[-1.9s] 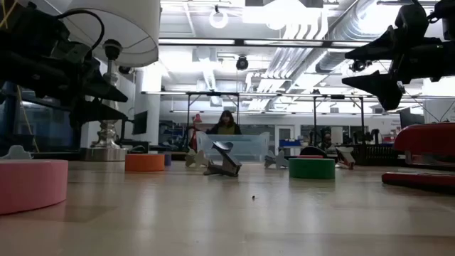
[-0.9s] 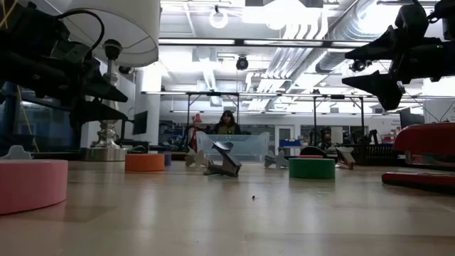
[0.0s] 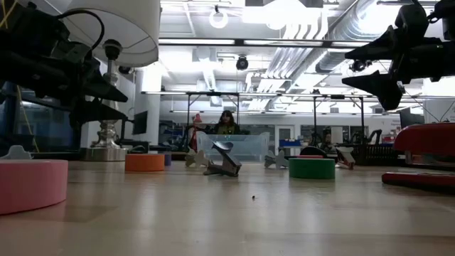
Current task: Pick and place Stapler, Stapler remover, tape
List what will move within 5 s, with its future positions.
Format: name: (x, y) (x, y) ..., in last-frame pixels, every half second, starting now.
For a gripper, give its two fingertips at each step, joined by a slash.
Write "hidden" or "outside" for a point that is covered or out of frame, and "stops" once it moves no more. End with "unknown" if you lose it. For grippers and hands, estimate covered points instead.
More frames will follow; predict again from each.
robot's right gripper: (344, 59)/(342, 81) (344, 59)/(342, 81) (344, 59)/(342, 81) (344, 57)/(342, 81) (346, 51)/(342, 79) (345, 49)/(344, 78) (349, 61)/(361, 88) (371, 46)/(385, 81) (426, 49)/(448, 90) (431, 34)/outside outside

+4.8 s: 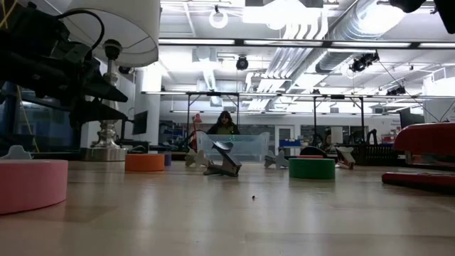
red stapler: (431, 156) (431, 156) (431, 156) (431, 156) (431, 156) (431, 156) (431, 156) (425, 156) (416, 127) (413, 98) (413, 80)
robot's right gripper: outside outside (443, 103)/outside outside outside outside outside outside (452, 156)/outside (433, 82)/outside (410, 71)/(429, 71)

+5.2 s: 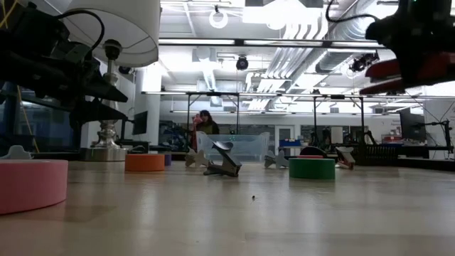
red stapler: (414, 73) (402, 91) (383, 109) (361, 114) (356, 123) (358, 134) (361, 137) (363, 140) (363, 143) stops
robot's right gripper: (414, 83)/(433, 83) (412, 103)/(430, 104) (372, 117)/(390, 119) (349, 125)/(365, 126) (351, 134)/(366, 130) (357, 140)/(371, 135) (358, 143)/(372, 138) (361, 146)/(374, 140) (357, 147)/(377, 139) (355, 146)/(376, 138) (350, 133)/(372, 128)

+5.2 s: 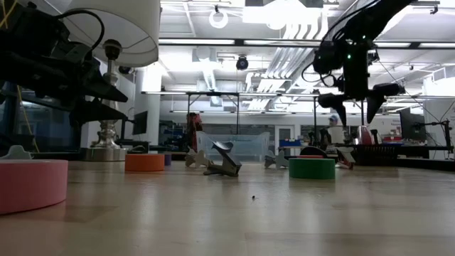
robot's right gripper: (348, 126)/(370, 122) (346, 107)/(369, 104) (347, 104)/(368, 102) (353, 102)/(373, 102) (357, 98)/(382, 100) (373, 92)/(406, 94) (410, 91)/outside outside outside outside outside

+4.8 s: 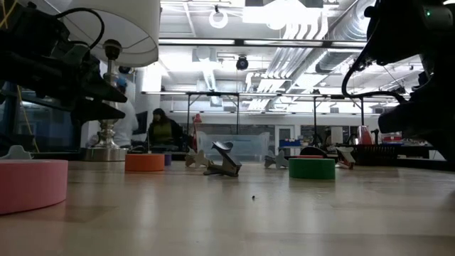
pale pink stapler: hidden (452, 170) (452, 170) (449, 169) (428, 151) (331, 88) (250, 24) (227, 1) stops
robot's left gripper: (124, 116)/(125, 102) (124, 116)/(125, 102) (124, 116)/(125, 102) (124, 116)/(125, 102) (123, 111)/(120, 93) (126, 77)/(115, 51) (134, 33)/(123, 5) (158, 15)/outside (202, 5)/outside outside outside
robot's right gripper: outside outside outside outside outside (343, 99)/(350, 106) (243, 23)/(248, 31) outside stops

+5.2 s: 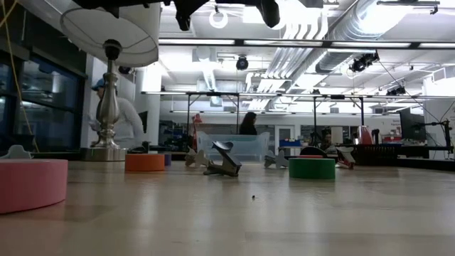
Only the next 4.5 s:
pale pink stapler: (223, 1) (221, 1) (218, 1) (216, 1) (187, 5) (139, 11) (70, 7) hidden hidden hidden
robot's left gripper: outside outside outside outside outside (159, 17)/(157, 6) (84, 15)/(80, 1) outside outside outside
robot's right gripper: outside outside/(210, 1) outside/(210, 2) outside/(210, 1) outside/(226, 9) (244, 7)/(250, 23) (246, 11)/(253, 26) stops

